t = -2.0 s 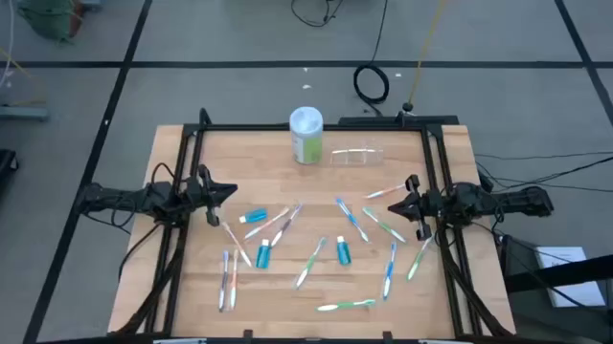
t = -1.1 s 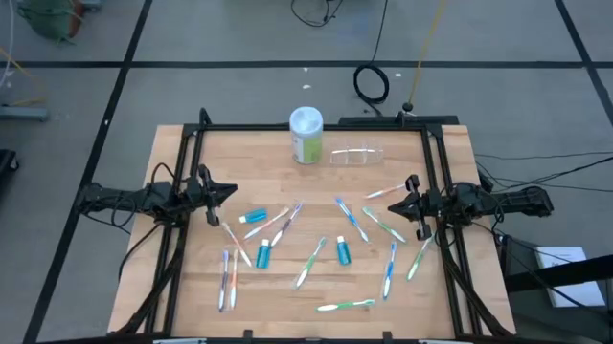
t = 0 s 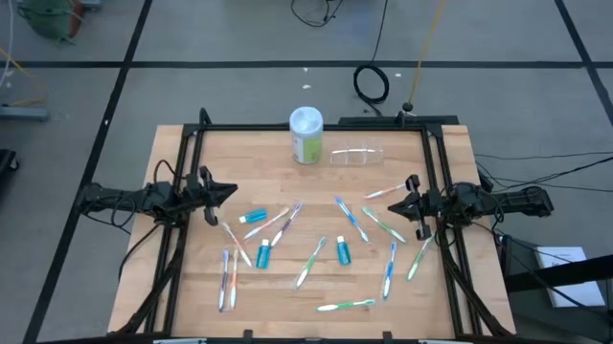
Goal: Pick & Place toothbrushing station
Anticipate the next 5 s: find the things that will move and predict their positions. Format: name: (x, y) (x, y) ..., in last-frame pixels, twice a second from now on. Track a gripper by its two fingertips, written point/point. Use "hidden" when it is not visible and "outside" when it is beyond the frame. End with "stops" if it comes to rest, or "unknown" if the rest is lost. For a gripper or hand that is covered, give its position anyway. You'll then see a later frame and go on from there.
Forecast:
orange and white toothbrush: (385, 191) (385, 191) (385, 191) (385, 191) (385, 191) (385, 191) (385, 190) (389, 187) (383, 177) (380, 156) (377, 132)
robot's left gripper: (238, 187)/(238, 189) (239, 193)/(239, 195) (237, 184)/(238, 186) (237, 185)/(238, 187) (237, 185)/(238, 187) (237, 185)/(238, 187) (239, 187)/(239, 189) (238, 186)/(239, 188) (237, 183)/(238, 185) (233, 173)/(233, 174) (232, 172)/(233, 173)
robot's right gripper: (387, 210)/(387, 209) (392, 206)/(392, 205) (394, 170)/(394, 170) (390, 171)/(393, 170) (386, 162)/(390, 160) (392, 189)/(397, 190) (400, 185)/(404, 188) (399, 178)/(401, 179) (390, 167)/(390, 167) (377, 144)/(377, 144) (385, 120)/(385, 120)

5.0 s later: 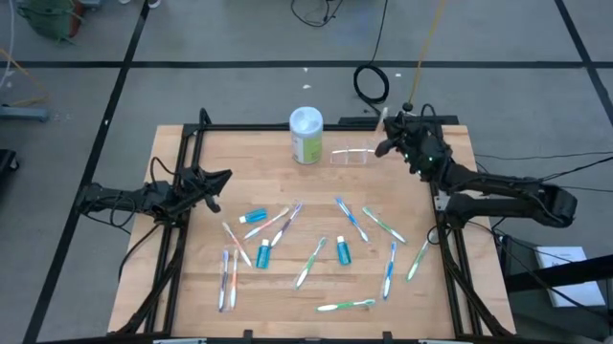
orange and white toothbrush: (267, 223) (267, 223) (267, 223) (267, 223) (267, 223) (267, 223) (267, 223) (267, 223) (282, 211) (306, 190) (310, 182)
robot's left gripper: (232, 172)/(233, 173) (231, 171)/(232, 172) (232, 172)/(233, 174) (235, 179)/(236, 180) (242, 185)/(242, 186) (267, 198)/(267, 200) (280, 210)/(281, 214) (276, 212)/(279, 222) (288, 209)/(288, 209) (313, 178)/(313, 178) (314, 179)/(314, 179)
robot's right gripper: (385, 120)/(385, 120) (377, 137)/(377, 137) (377, 136)/(382, 134) (370, 156)/(375, 152) (364, 161)/(369, 157) (361, 163)/(366, 158) (360, 162)/(365, 157) (360, 162)/(365, 157) (360, 162)/(365, 157) (360, 162)/(365, 157) (333, 175)/(334, 168)

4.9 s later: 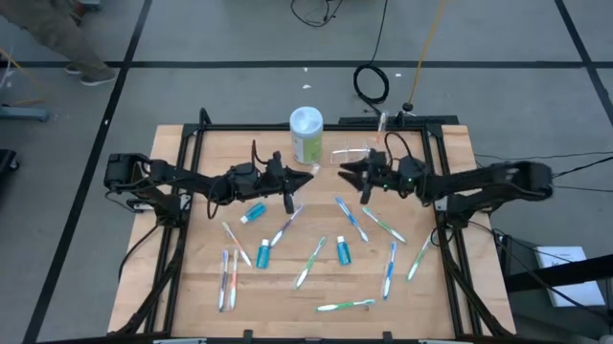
orange and white toothbrush: (309, 182) (311, 186) (316, 179) (322, 170) (329, 161) (342, 137) (343, 138) (339, 135) stops
robot's left gripper: (313, 176)/(313, 177) (314, 182)/(314, 183) (314, 183)/(314, 184) (313, 184)/(314, 188) (307, 174)/(311, 185) (306, 174)/(310, 185) (306, 175)/(310, 185) (306, 176)/(310, 186) (307, 180)/(310, 191) (305, 188)/(308, 198) (290, 203)/(294, 211)
robot's right gripper: (338, 172)/(339, 166) (315, 180)/(315, 173) (314, 180)/(314, 174) (313, 179)/(313, 178) (329, 150)/(329, 150) (347, 117)/(348, 117) (341, 129)/(342, 128) (339, 135)/(343, 131) (337, 156)/(344, 148) (337, 191)/(341, 184) (339, 197)/(342, 189)

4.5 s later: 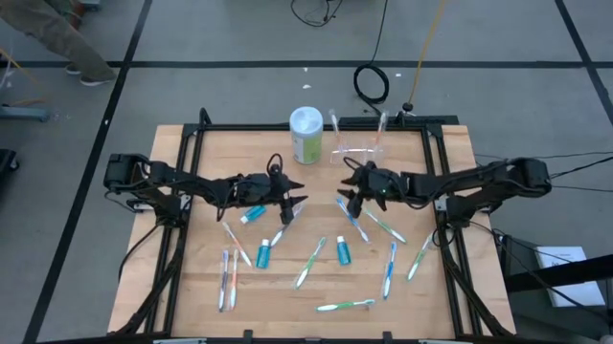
small blue mouthwash bottle: (253, 213) (253, 213) (253, 213) (253, 213) (253, 212) (253, 211) (254, 211) (261, 207) (273, 200) (277, 193) (286, 195)
robot's left gripper: (305, 188)/(308, 198) (290, 203)/(294, 211) (276, 208)/(278, 218) (246, 204)/(250, 213) (239, 212)/(242, 221) (242, 209)/(245, 218) (243, 212)/(245, 216) (252, 210)/(253, 214) (268, 194)/(268, 199) (267, 189)/(268, 194) (277, 193)/(277, 199)

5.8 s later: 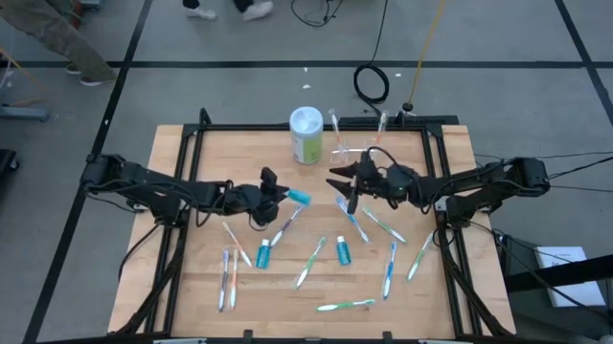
small blue mouthwash bottle: (297, 196) (301, 192) (309, 199) (314, 200) (324, 196) (325, 194) (326, 193) (325, 194) (336, 172) (354, 135) (356, 140)
robot's left gripper: (289, 190)/(287, 194) (293, 186)/(291, 189) (305, 192)/(302, 192) (310, 192)/(307, 192) (318, 187)/(314, 187) (319, 184)/(316, 184) (318, 187)/(315, 188) (316, 178)/(311, 187) (273, 147)/(276, 160) (270, 137)/(274, 149) (272, 139)/(276, 151)
robot's right gripper: (327, 178)/(330, 169) (327, 182)/(330, 174) (319, 191)/(321, 185) (317, 193)/(319, 188) (317, 192)/(319, 186) (318, 193)/(319, 188) (319, 194)/(320, 190) (320, 196)/(321, 192) (336, 152)/(339, 148) (350, 134)/(354, 132) (351, 137)/(357, 134)

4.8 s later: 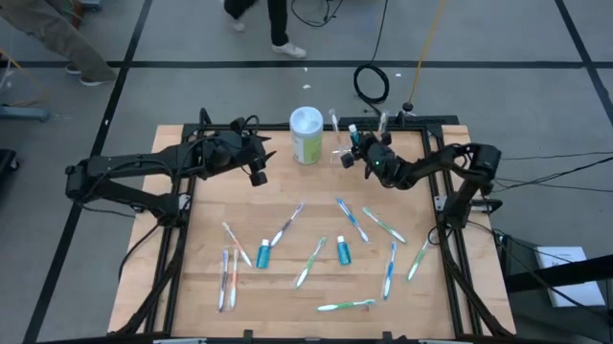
small blue mouthwash bottle: (355, 138) (358, 144) (359, 147) stops
robot's left gripper: (272, 139)/(276, 151) (273, 139)/(277, 151) (273, 139)/(277, 151) (273, 139)/(277, 151) (274, 139)/(278, 151) (274, 138)/(279, 150) (274, 139)/(278, 151) (274, 166)/(277, 177) (285, 197)/(289, 205) (289, 209)/(294, 216) (300, 202)/(300, 202)
robot's right gripper: (351, 137)/(356, 134) (350, 138)/(357, 134) (350, 136)/(357, 133) (355, 146)/(361, 141) (359, 153)/(365, 148) (359, 151)/(364, 147) (356, 142)/(356, 142) (339, 175)/(341, 170) stops

